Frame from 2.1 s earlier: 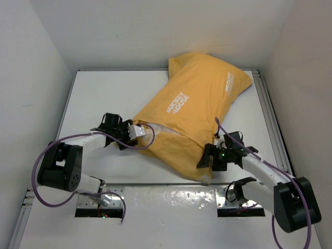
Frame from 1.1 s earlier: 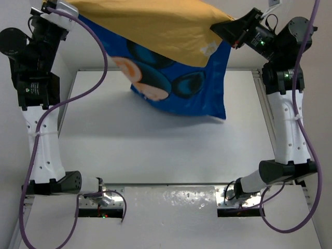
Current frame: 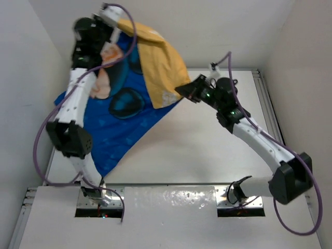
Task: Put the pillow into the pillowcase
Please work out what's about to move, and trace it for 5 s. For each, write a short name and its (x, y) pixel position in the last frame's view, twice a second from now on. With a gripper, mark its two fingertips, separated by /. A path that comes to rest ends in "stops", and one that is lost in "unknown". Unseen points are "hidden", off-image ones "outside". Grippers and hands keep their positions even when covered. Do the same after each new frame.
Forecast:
pillow in blue and yellow Mickey Mouse pillowcase: (122, 96) (144, 104) (156, 108) (160, 113) (164, 118) (165, 118) (164, 120) (164, 124) (163, 129) (162, 133) (162, 135)
robot's left gripper: (109, 20)/(110, 20) (182, 64)/(193, 78) (96, 47)/(116, 54) (95, 106)/(112, 108) (102, 107)/(103, 107) (98, 106)/(99, 107) (102, 110)/(102, 111) (102, 116)/(102, 117) (102, 119)/(102, 120) (103, 119)/(103, 119) (103, 116)/(104, 118)
robot's right gripper: (176, 88)/(176, 88) (238, 103)/(252, 115) (198, 96)/(212, 96) (208, 106)/(208, 106) (237, 116)/(237, 116) (240, 107)/(254, 117) (205, 77)/(220, 76) (207, 91)/(207, 91) (236, 98)/(236, 98) (246, 92)/(256, 101) (233, 97)/(234, 98)

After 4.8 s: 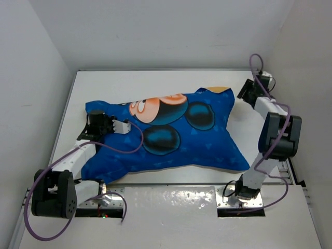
pillow in blue and yellow Mickey Mouse pillowcase: (162, 135) (161, 134) (161, 133) (161, 132) (162, 133) (162, 133) (162, 127) (163, 119) (164, 113) stops
robot's left gripper: (103, 118)/(104, 119) (104, 117)/(104, 119) (104, 116)/(105, 118) (101, 103)/(108, 114) (91, 105)/(107, 108) (106, 120)/(110, 121) (102, 117)/(103, 117) (105, 104)/(106, 104) (103, 89)/(113, 92) (78, 87)/(99, 89) (66, 97)/(88, 96)
robot's right gripper: (240, 96)/(249, 100) (220, 97)/(220, 97) (217, 85)/(217, 85) (215, 79)/(225, 84) (221, 97)/(236, 103) (213, 127)/(218, 131) (213, 101)/(213, 101) (219, 102)/(219, 102) (225, 87)/(234, 94) (240, 90)/(253, 101) (245, 99)/(258, 110)

